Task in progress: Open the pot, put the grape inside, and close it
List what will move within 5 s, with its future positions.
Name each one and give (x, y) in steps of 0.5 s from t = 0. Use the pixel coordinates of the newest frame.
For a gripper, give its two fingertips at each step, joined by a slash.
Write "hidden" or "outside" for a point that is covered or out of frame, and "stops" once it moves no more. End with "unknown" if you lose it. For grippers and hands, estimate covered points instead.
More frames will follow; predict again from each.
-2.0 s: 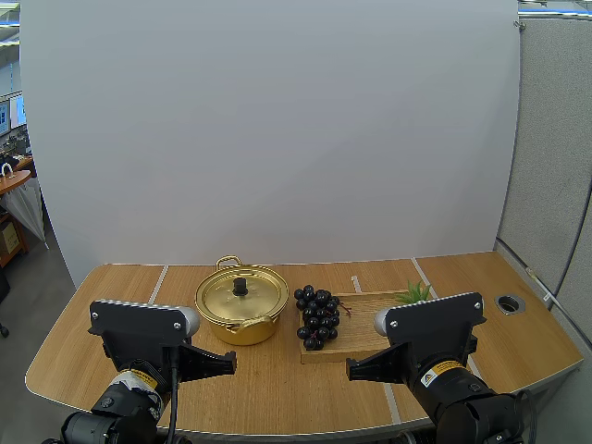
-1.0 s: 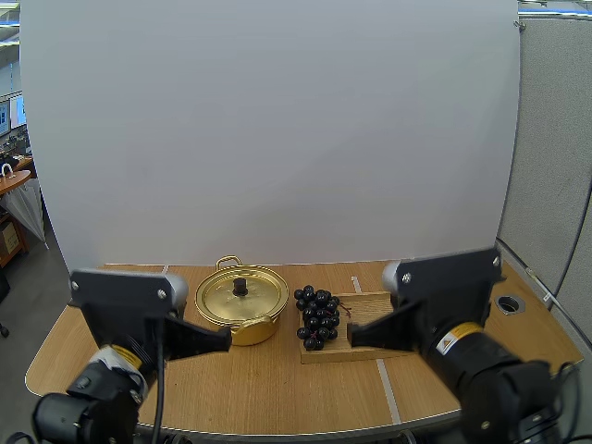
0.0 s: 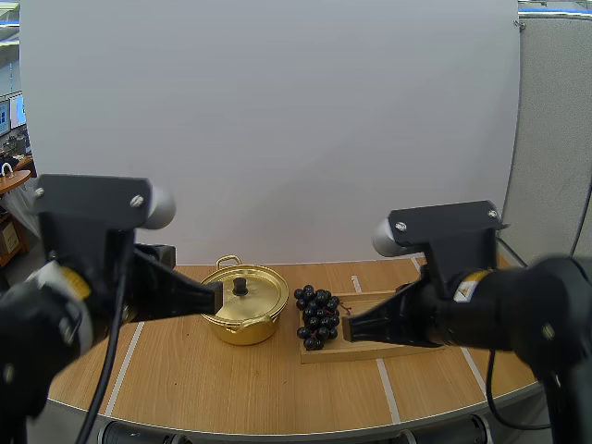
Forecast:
gold pot lid with black knob: (241, 293) (241, 293) (241, 293) (241, 293) (241, 293) (241, 293) (241, 293) (242, 292) (235, 248) (216, 140) (198, 32)
robot's left gripper: (166, 255)/(166, 255) (189, 253)/(190, 253) (167, 246)/(217, 254) (196, 266)/(235, 289) (220, 250)/(251, 270) (226, 261)/(253, 278) (228, 278)/(254, 294) (229, 281)/(255, 296) (238, 278)/(248, 284) (227, 172)/(239, 179) (185, 4)/(202, 11)
robot's right gripper: (394, 309)/(394, 309) (386, 287)/(386, 287) (361, 288)/(405, 282) (349, 287)/(399, 281) (349, 287)/(399, 281) (349, 287)/(399, 281) (349, 286)/(399, 281) (348, 286)/(398, 281) (348, 286)/(398, 281) (348, 286)/(398, 281) (331, 279)/(381, 279)

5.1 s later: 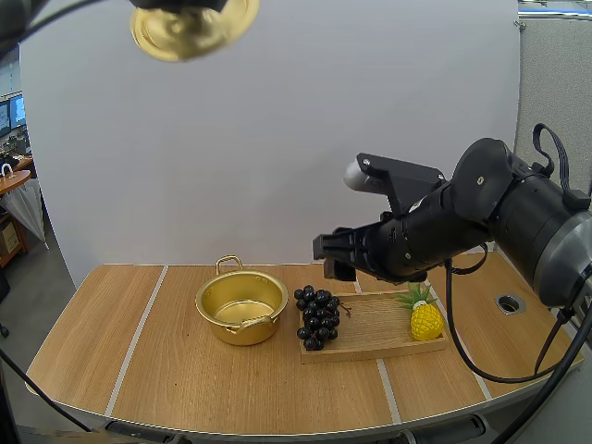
bunch of dark grapes: (317, 316) (317, 316) (317, 316) (317, 316) (317, 316) (317, 316) (317, 316) (316, 315) (315, 315) (314, 314) (306, 271)
robot's left gripper: outside/(197, 0) outside stops
robot's right gripper: (328, 275)/(378, 277) (321, 271)/(367, 280) (309, 254)/(352, 260) (293, 278)/(337, 279) (298, 292)/(339, 294) (299, 302)/(340, 304) (301, 310)/(341, 312) (301, 320)/(341, 320) (308, 320)/(335, 320) (312, 305)/(332, 306) (301, 245)/(316, 245)

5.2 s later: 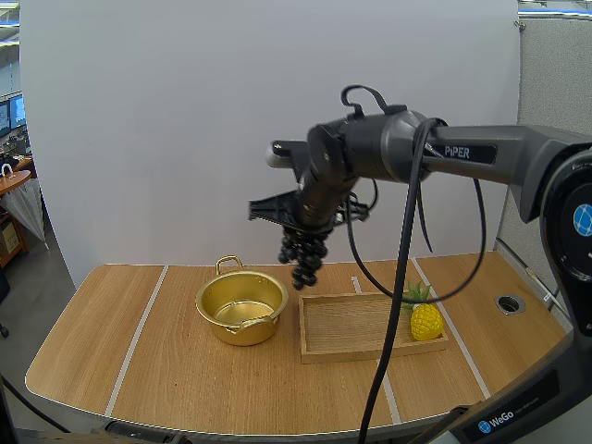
bunch of dark grapes: (302, 254) (255, 253) (252, 286) (249, 299) stops
robot's right gripper: (284, 231)/(299, 231) (243, 230)/(257, 228) (237, 272)/(249, 269) (236, 291)/(248, 288) (225, 306)/(236, 302) (225, 310)/(236, 306) (223, 311)/(239, 305) (212, 301)/(250, 287) (216, 248)/(259, 236) (253, 204)/(305, 195) (347, 229)/(403, 228)

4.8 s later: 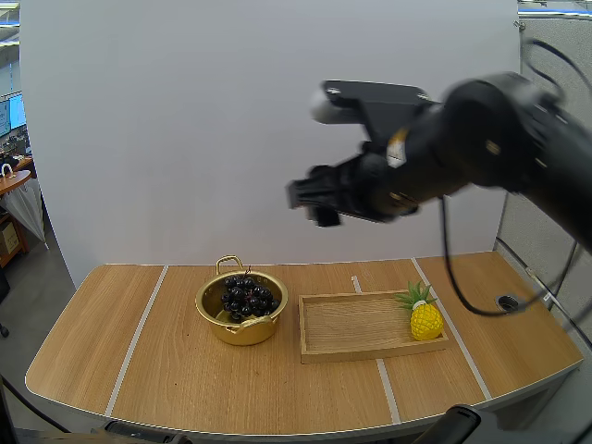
gold pot lid with black knob: hidden hidden hidden hidden hidden hidden (176, 17) (186, 93) (214, 203) (228, 253) (239, 276)
robot's left gripper: outside outside outside outside outside outside outside (172, 71)/(188, 80) (211, 196)/(221, 206) (227, 245)/(236, 252) (237, 267)/(245, 274)
robot's right gripper: (318, 214)/(373, 208) (362, 251)/(420, 254) (396, 279)/(431, 279) (419, 292)/(419, 292) (386, 296)/(386, 296) (368, 296)/(368, 296) (364, 298)/(365, 298) (365, 303)/(365, 303) stops

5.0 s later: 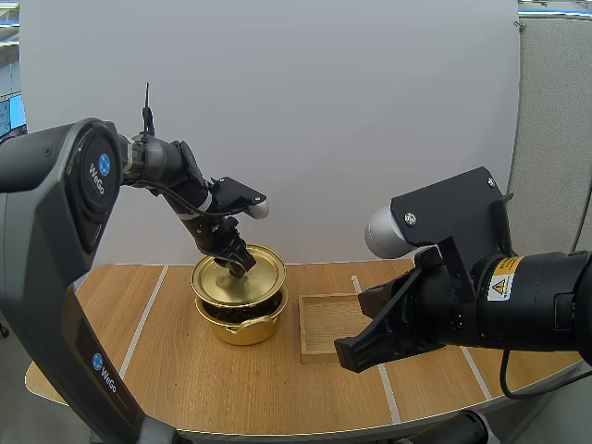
gold pot lid with black knob: (239, 276) (239, 290) stops
robot's left gripper: (237, 267)/(245, 274) (238, 282)/(246, 290) (241, 281)/(249, 288) (240, 282)/(248, 289) (240, 285)/(248, 293) (234, 280)/(256, 299) (223, 195)/(251, 222) (188, 127)/(235, 172) (144, 117)/(209, 162) (160, 215)/(160, 215) (164, 224)/(164, 224)
robot's right gripper: (365, 303)/(365, 303) (365, 303)/(365, 303) (365, 303)/(365, 303) (365, 303)/(365, 303) (364, 303)/(365, 303) (364, 303)/(364, 303) (364, 303)/(364, 303) (364, 303)/(364, 303) (365, 303)/(365, 303) (379, 298)/(379, 298) (394, 264)/(394, 264)

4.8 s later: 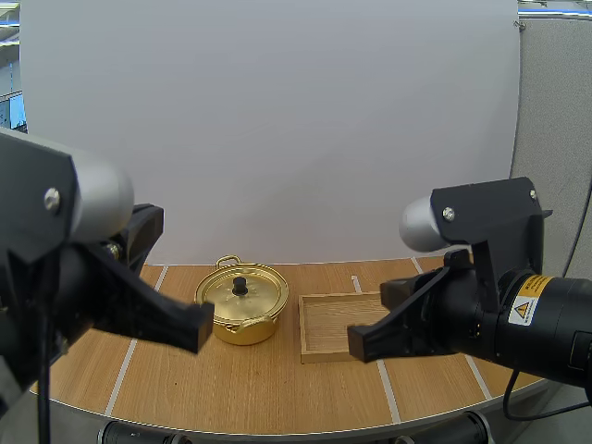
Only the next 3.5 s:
robot's left gripper: (156, 219)/(156, 220) (160, 230)/(161, 230) (172, 279)/(172, 279) (177, 297)/(177, 297) (182, 312)/(183, 312) (183, 328)/(183, 328) stops
robot's right gripper: (385, 295)/(386, 295) (397, 257)/(397, 257) (387, 285)/(387, 285) (396, 315)/(396, 315) (401, 329)/(401, 329) (402, 338)/(403, 338) stops

